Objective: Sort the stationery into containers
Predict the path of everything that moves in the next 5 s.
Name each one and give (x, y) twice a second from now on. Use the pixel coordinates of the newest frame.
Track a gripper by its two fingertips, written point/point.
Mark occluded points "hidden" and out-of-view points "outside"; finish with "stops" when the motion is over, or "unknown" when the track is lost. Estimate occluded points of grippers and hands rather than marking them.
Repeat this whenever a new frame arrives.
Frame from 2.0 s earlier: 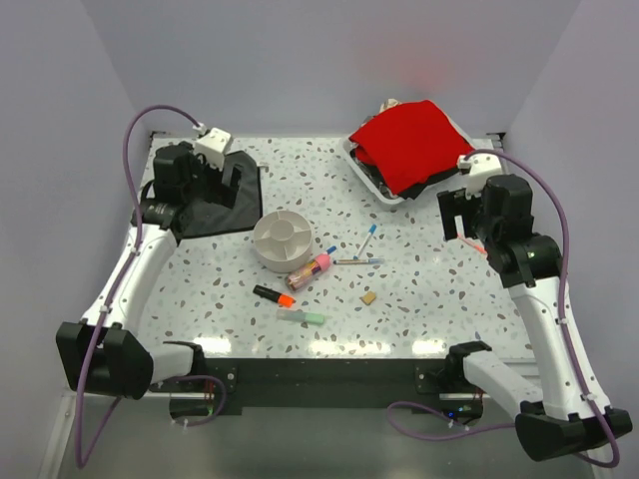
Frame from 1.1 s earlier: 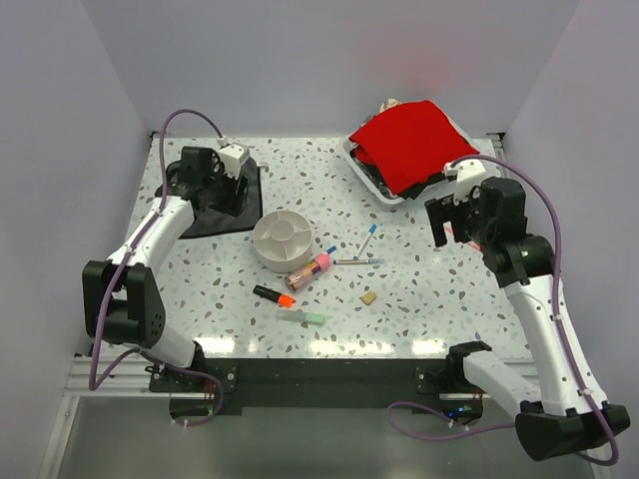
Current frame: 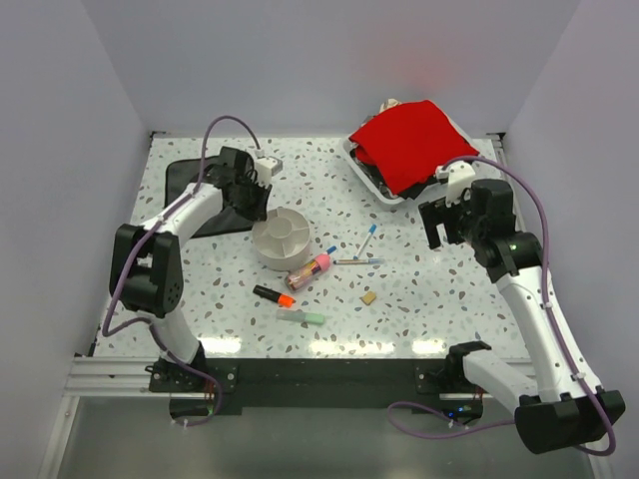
white round divided organizer: (282, 238) (296, 218) (305, 212) stops
green highlighter: (302, 316) (302, 316) (302, 316) (302, 316) (302, 316) (302, 316) (302, 316) (302, 314) hidden (295, 165) (292, 165)
robot's left gripper: (264, 217)/(266, 218) (285, 192)/(285, 192) (279, 177)/(296, 190) (288, 188)/(305, 212) (293, 251)/(298, 277) (310, 286)/(305, 311) (322, 306)/(317, 326) (319, 313)/(317, 321) (351, 259)/(350, 266) (303, 145)/(308, 150) (292, 145)/(297, 149)
robot's right gripper: (428, 228)/(464, 213) (427, 231)/(462, 216) (418, 241)/(450, 222) (407, 253)/(433, 233) (403, 269)/(422, 247) (404, 266)/(426, 247) (399, 244)/(424, 229) (402, 243)/(429, 227) (403, 236)/(429, 221) (400, 213)/(427, 200) (403, 211)/(430, 198)

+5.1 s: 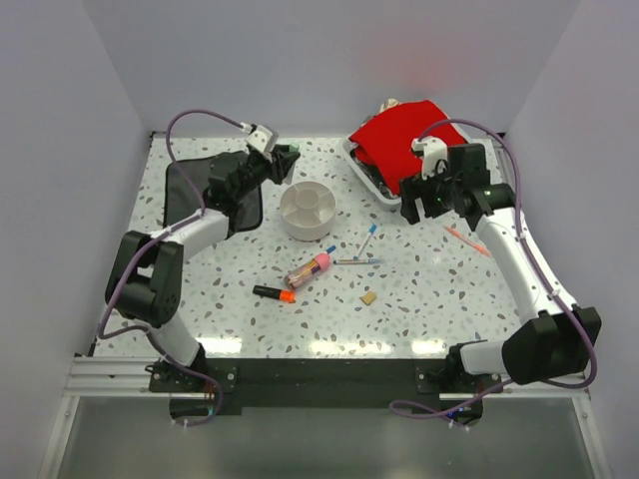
green highlighter: (292, 165) (293, 174) (291, 184) (290, 196) (290, 197) (290, 197) (290, 197) (290, 197) (290, 197) hidden (290, 197)
black highlighter with orange cap: (274, 293) (274, 293) (274, 293) (274, 293) (274, 293) (274, 293) (274, 293) (271, 294) (273, 272) (285, 205) (297, 169)
robot's left gripper: (292, 148)/(298, 152) (295, 158)/(300, 162) (290, 162)/(302, 170) (259, 141)/(283, 173) (282, 269)/(272, 301) (286, 294)/(280, 316) (288, 290)/(284, 310) (287, 296)/(284, 309) (283, 301)/(281, 310) (305, 207)/(306, 218) (303, 153)/(308, 161)
robot's right gripper: (403, 212)/(430, 199) (402, 211)/(429, 198) (400, 213)/(427, 200) (397, 216)/(423, 201) (396, 239)/(421, 219) (398, 245)/(422, 224) (398, 247)/(421, 225) (398, 247)/(421, 226) (397, 247)/(421, 226) (397, 249)/(420, 228) (395, 227)/(418, 208)

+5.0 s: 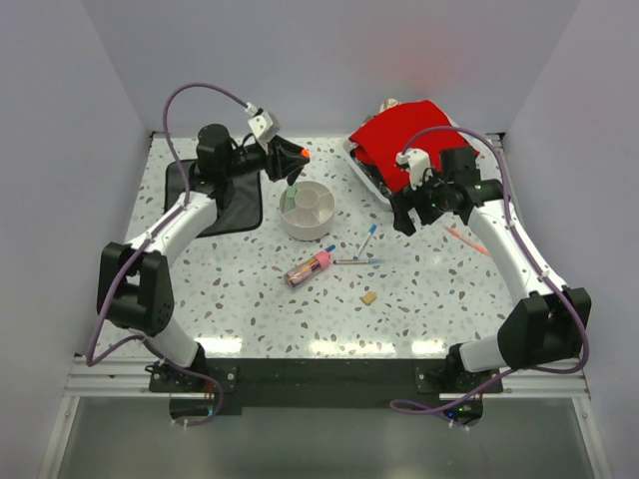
black highlighter with orange cap: (298, 167) (289, 173) (286, 184) (287, 189) (289, 194) stops
robot's left gripper: (304, 150)/(308, 158) (288, 156)/(294, 161) (288, 164)/(293, 168) (288, 170)/(296, 176) (302, 135)/(318, 156) (358, 188)/(367, 206) (363, 212)/(370, 225) (363, 221)/(370, 232) (367, 224)/(374, 234) (373, 230)/(375, 233) (377, 235)/(377, 235)
robot's right gripper: (395, 226)/(419, 207) (397, 226)/(422, 207) (397, 226)/(422, 208) (397, 227)/(421, 208) (394, 223)/(422, 209) (441, 192)/(477, 198) (452, 196)/(490, 203) (450, 208)/(487, 215) (450, 211)/(487, 217) stops

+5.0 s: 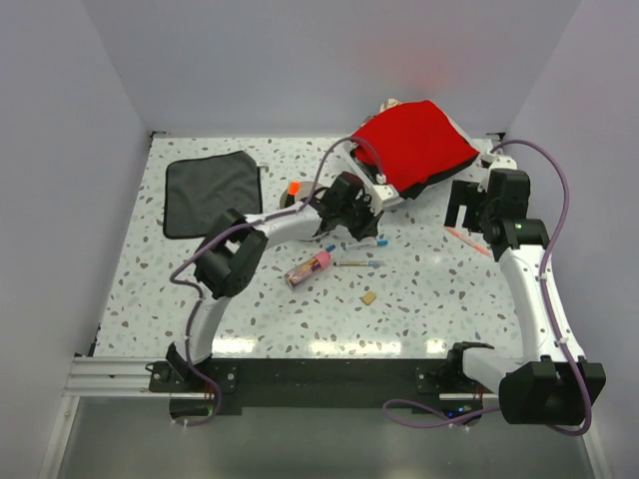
white pen with blue cap: (366, 244) (366, 245) (366, 246) (366, 246) (366, 246) (364, 241) (349, 206) (333, 171) (328, 160) (324, 175) (318, 194)
robot's left gripper: (377, 232)/(377, 232) (363, 181)/(367, 189) (374, 216)/(372, 236) (372, 242)/(371, 255) (370, 244)/(369, 251) (370, 250)/(369, 253) (363, 215)/(363, 218) (335, 167)/(336, 170) (328, 157)/(329, 159) (325, 166)/(328, 172) (318, 132)/(325, 150)
robot's right gripper: (451, 214)/(489, 219) (449, 214)/(487, 216) (441, 220)/(478, 216) (443, 227)/(479, 221) (440, 230)/(476, 224) (440, 230)/(475, 224) (439, 228)/(474, 223) (437, 218)/(471, 213) (437, 217)/(471, 212) (436, 216)/(470, 212) (434, 212)/(468, 206)

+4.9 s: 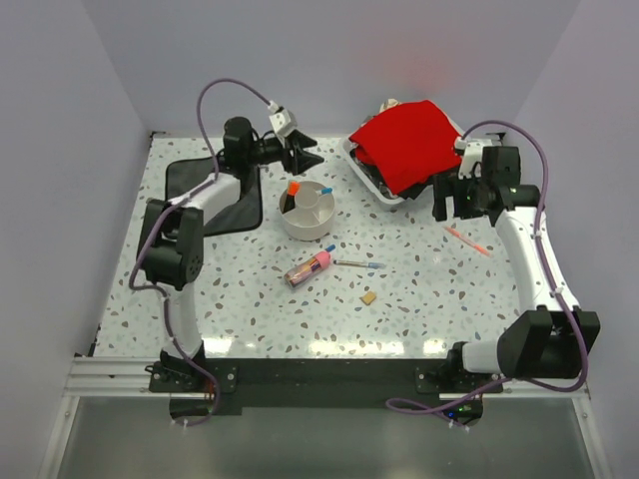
grey pen with translucent light-blue cap: (359, 264) (359, 264) (359, 264) (360, 262) (368, 255) (379, 246) (347, 171) (338, 164) (332, 171) (330, 187) (343, 196)
robot's left gripper: (317, 143)/(324, 158) (362, 211)/(357, 236) (358, 252)/(355, 270) (361, 253)/(360, 265) (366, 259)/(365, 266) (375, 258)/(375, 258) (342, 164)/(342, 165) (338, 155)/(338, 156) (331, 165)/(332, 166) (324, 167)/(328, 176) (325, 146)/(329, 160)
robot's right gripper: (434, 212)/(468, 207) (436, 210)/(473, 213) (446, 215)/(485, 213) (446, 220)/(485, 217) (447, 225)/(486, 222) (451, 222)/(491, 218) (456, 217)/(496, 215) (468, 220)/(509, 221) (471, 221)/(512, 223) (473, 222)/(513, 224) (468, 229)/(507, 232)

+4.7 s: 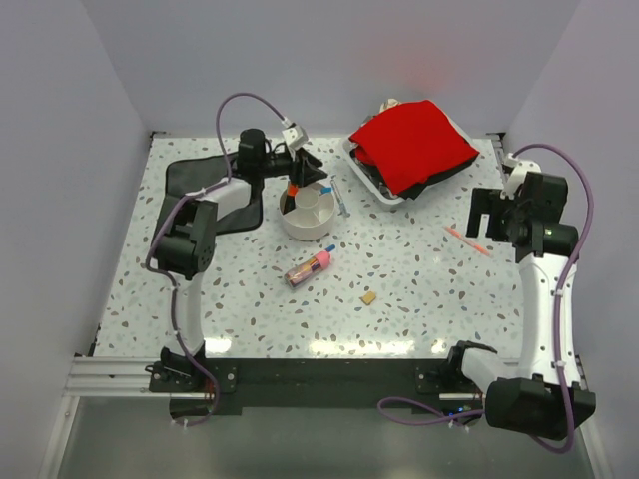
green highlighter: hidden hidden hidden (323, 214) (324, 207) (319, 194) (309, 189) (307, 189) (307, 189) (307, 189) hidden
black highlighter with orange cap: (290, 198) (290, 198) (290, 210) (311, 215) (321, 203) (311, 187) (301, 186) (299, 187) (299, 187) (299, 187) hidden
white pen with blue cap: (318, 194) (318, 194) (304, 193) (295, 209) (307, 220) (323, 213) (324, 205) stops
grey pen with translucent light-blue cap: (340, 197) (345, 196) (346, 196) (346, 196) hidden hidden hidden hidden (372, 219) (372, 230) (361, 242)
robot's left gripper: (322, 164)/(327, 174) (322, 108)/(327, 132) (275, 159)/(288, 175) (245, 122)/(268, 139) (223, 126)/(249, 141) (226, 130)/(251, 145) (229, 134)/(254, 149) (233, 136)/(256, 152) (250, 144)/(269, 165) (294, 144)/(297, 167) (331, 198)/(326, 208)
robot's right gripper: (470, 225)/(510, 228) (462, 231)/(499, 232) (412, 223)/(436, 214) (357, 204)/(376, 196) (346, 198)/(357, 192) (344, 204)/(354, 199) (340, 208)/(352, 203) (350, 211)/(352, 210) (376, 232)/(378, 230) (393, 229)/(394, 225) (375, 231)/(373, 229)

